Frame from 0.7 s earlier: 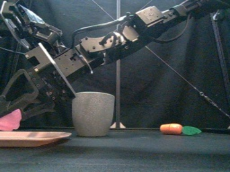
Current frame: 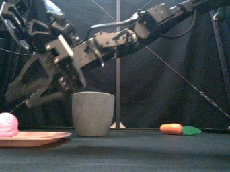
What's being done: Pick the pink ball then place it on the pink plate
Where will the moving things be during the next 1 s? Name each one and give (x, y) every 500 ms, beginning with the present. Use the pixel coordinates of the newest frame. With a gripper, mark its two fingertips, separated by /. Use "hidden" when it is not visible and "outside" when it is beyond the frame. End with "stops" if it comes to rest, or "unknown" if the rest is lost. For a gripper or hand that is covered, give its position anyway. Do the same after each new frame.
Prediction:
robot's right gripper: (12, 82)/(31, 94) (91, 36)/(95, 55) (118, 44)/(119, 61)

